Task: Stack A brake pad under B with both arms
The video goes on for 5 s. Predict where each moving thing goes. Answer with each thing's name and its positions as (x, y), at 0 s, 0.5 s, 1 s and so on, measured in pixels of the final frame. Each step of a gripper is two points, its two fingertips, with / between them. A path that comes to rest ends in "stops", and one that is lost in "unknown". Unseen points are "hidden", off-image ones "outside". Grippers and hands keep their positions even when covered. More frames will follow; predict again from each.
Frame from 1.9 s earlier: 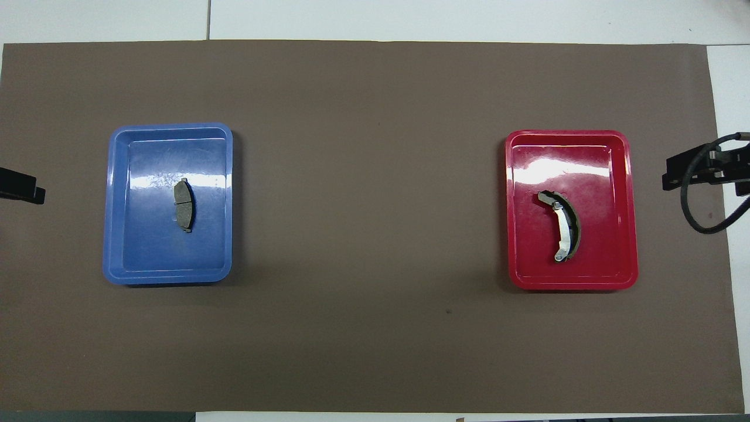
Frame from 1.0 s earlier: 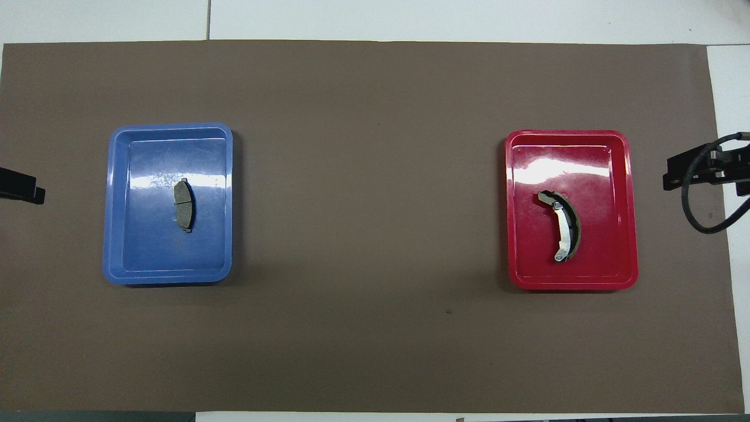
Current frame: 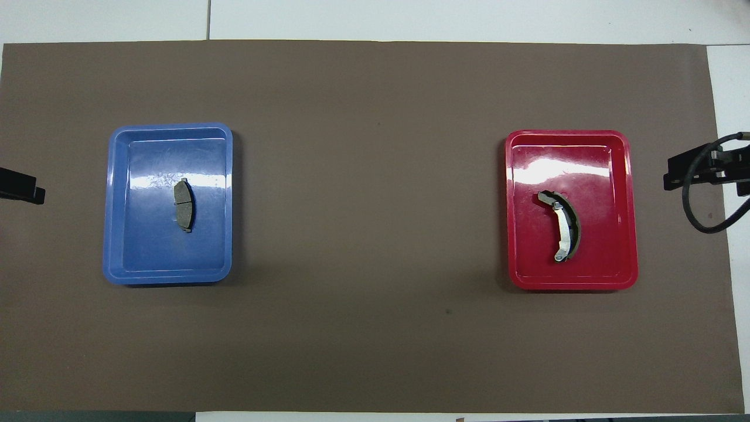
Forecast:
small grey brake pad: (184, 205) (184, 205) (184, 205) (184, 205) (182, 203) (216, 201) (254, 202) hidden (360, 209) stops
curved brake shoe: (562, 225) (562, 225) (562, 225) (562, 225) (562, 225) (562, 225) (562, 225) (564, 225) (565, 215) (535, 193) (447, 192)
robot's left gripper: (30, 193)/outside (74, 191)/(17, 191) (162, 200)/(117, 201) (193, 206)/(155, 208) (186, 204)/(169, 205) (190, 193)/(172, 194) (317, 197)/(299, 200) (365, 209)/(348, 210) (368, 195)/(327, 198) (268, 187)/(224, 193) (149, 174)/(98, 180)
robot's right gripper: (741, 187)/(671, 181) (741, 187)/(671, 181) (696, 189)/(636, 186) (628, 203)/(582, 207) (593, 213)/(551, 220) (583, 216)/(544, 225) (583, 217)/(546, 226) (571, 219)/(553, 224) (582, 213)/(563, 216) (546, 189)/(525, 191) (457, 183)/(437, 186)

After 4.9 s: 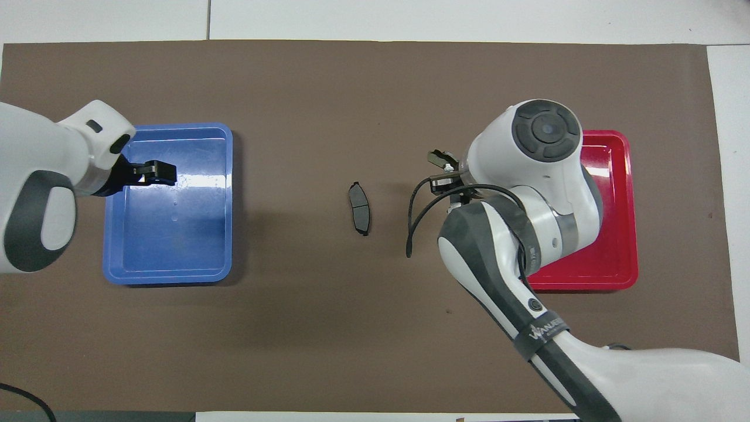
curved brake shoe: (452, 191) (401, 196) (363, 201) stops
robot's left gripper: (162, 175)/(114, 181) (51, 171)/outside (29, 182)/outside (35, 185)/outside stops
robot's right gripper: (467, 186)/(446, 188) (394, 182)/(375, 184) (379, 195)/(360, 197) (382, 198)/(364, 201) (378, 197)/(360, 200) (378, 198)/(360, 201) (378, 198)/(360, 201) (388, 200)/(349, 207) (467, 152)/(421, 150) (594, 137)/(543, 127) (694, 166)/(630, 156)

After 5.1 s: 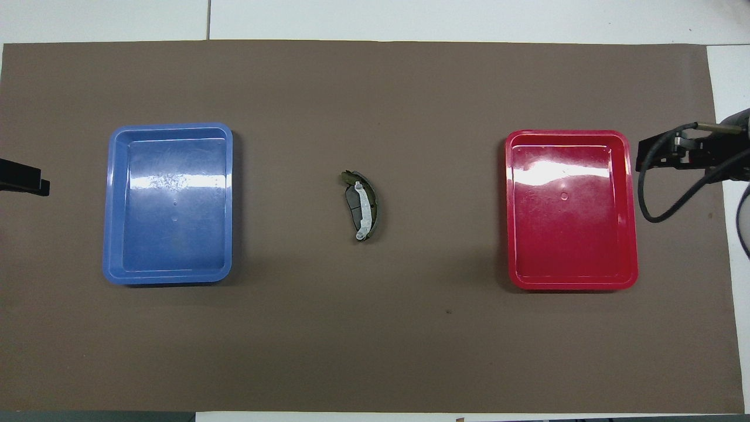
robot's right gripper: (707, 173)/(642, 163) (741, 191)/(672, 181) (740, 190)/(672, 180) (743, 188)/(673, 179) stops

